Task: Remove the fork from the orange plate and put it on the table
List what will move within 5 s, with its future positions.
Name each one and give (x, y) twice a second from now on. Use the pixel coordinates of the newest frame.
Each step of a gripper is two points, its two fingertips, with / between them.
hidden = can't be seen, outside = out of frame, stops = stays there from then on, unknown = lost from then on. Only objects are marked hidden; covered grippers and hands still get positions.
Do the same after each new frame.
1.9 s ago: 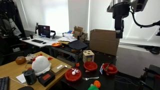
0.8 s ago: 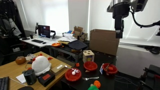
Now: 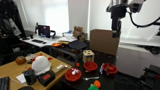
gripper: (116, 37)/(114, 38) (106, 34)/(104, 34) (103, 35)/(101, 36) (101, 39)/(99, 41) (97, 41)/(94, 42) (97, 41)/(94, 43) (97, 41)/(94, 43) (97, 41)/(94, 43) (92, 45)/(89, 47) (85, 54)/(82, 57) (82, 59)/(80, 63)

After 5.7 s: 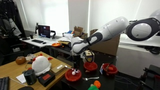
small white ball: (74, 73) (74, 73) (74, 73) (74, 73) (74, 73) (74, 73) (73, 74) (72, 74) (71, 75) (71, 76) (75, 76)
gripper: (79, 66)/(77, 70) (74, 66)/(72, 71) (72, 64)/(69, 69) (72, 65)/(70, 71) (71, 64)/(69, 70) (72, 65)/(71, 70) (73, 66)/(71, 71) (72, 69)/(72, 71) (72, 69)/(72, 70) (73, 67)/(73, 68) (74, 67)/(74, 68)

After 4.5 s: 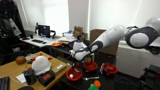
silver fork: (74, 68) (74, 68) (75, 67) (76, 67) (76, 69) (76, 70) stops
small white ball: (72, 76) (75, 76) (78, 75) (79, 73) (77, 74) (74, 74) stops
gripper: (73, 67)/(73, 68) (74, 67)/(74, 68) (74, 67)/(74, 68) (76, 67)/(76, 68) (76, 67)/(75, 70) (76, 66)/(75, 71) (76, 63)/(74, 68) (74, 63)/(72, 67) stops

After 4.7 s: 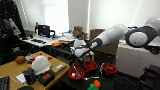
silver fork: (76, 70) (76, 70) (76, 70) (77, 68) (78, 67) (79, 65) (83, 66) (86, 66) (88, 66) (93, 68) (99, 75)
small white ball: (74, 75) (74, 75) (74, 75) (80, 74) (82, 74) stops
gripper: (73, 62)/(71, 66) (75, 62)/(72, 67) (74, 65)/(73, 67) (73, 65)/(73, 65) (74, 64)/(73, 64) (74, 63)/(74, 63) (77, 63)/(77, 63) (81, 67)/(81, 67) (82, 65)/(82, 65) (87, 66)/(87, 67) (94, 75)/(93, 75)

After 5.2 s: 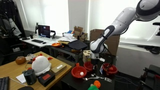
silver fork: (102, 78) (102, 77) (105, 77) (104, 76) (103, 76) (104, 78) (104, 79) (104, 79) (104, 80) stops
gripper: (95, 77)/(95, 77) (96, 75)/(96, 75) (99, 75)/(99, 75) (99, 73)/(98, 73) (98, 73)/(97, 73) (100, 75)/(99, 75) (100, 75)/(99, 75) (100, 75)/(99, 75) (101, 74)/(99, 75) (102, 72)/(96, 73) (95, 66)/(89, 68)

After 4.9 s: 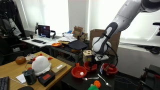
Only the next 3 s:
gripper: (97, 68)/(91, 70) (92, 63)/(87, 65) (91, 58)/(87, 61) (88, 47)/(85, 50) (90, 41)/(86, 43) (94, 35)/(89, 37) (97, 33)/(92, 34)

